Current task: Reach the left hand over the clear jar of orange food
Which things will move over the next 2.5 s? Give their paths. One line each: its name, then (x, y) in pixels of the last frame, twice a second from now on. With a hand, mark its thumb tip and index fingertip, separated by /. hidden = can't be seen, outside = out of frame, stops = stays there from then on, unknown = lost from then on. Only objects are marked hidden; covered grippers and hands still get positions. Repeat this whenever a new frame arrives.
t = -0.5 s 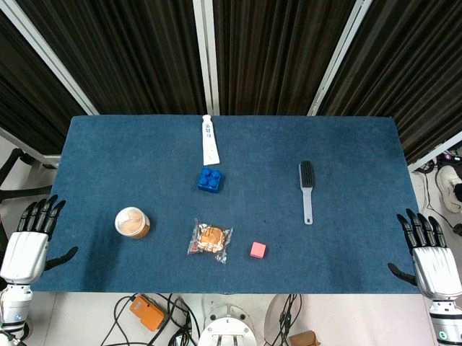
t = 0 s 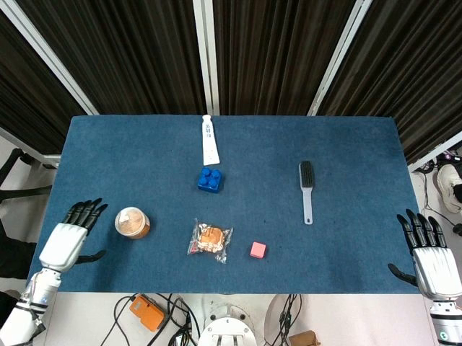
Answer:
clear jar of orange food: (133, 223) (134, 223) (140, 216) (194, 205) (212, 208) (202, 207)
left robot hand: (105, 252)/(108, 205) (133, 242)/(143, 201) (139, 231)/(147, 196) (189, 221)/(204, 185) (203, 223)/(224, 192) (196, 228)/(214, 192)
human hand: outside (14, 215)/(4, 236) (20, 224)/(37, 197) outside outside outside

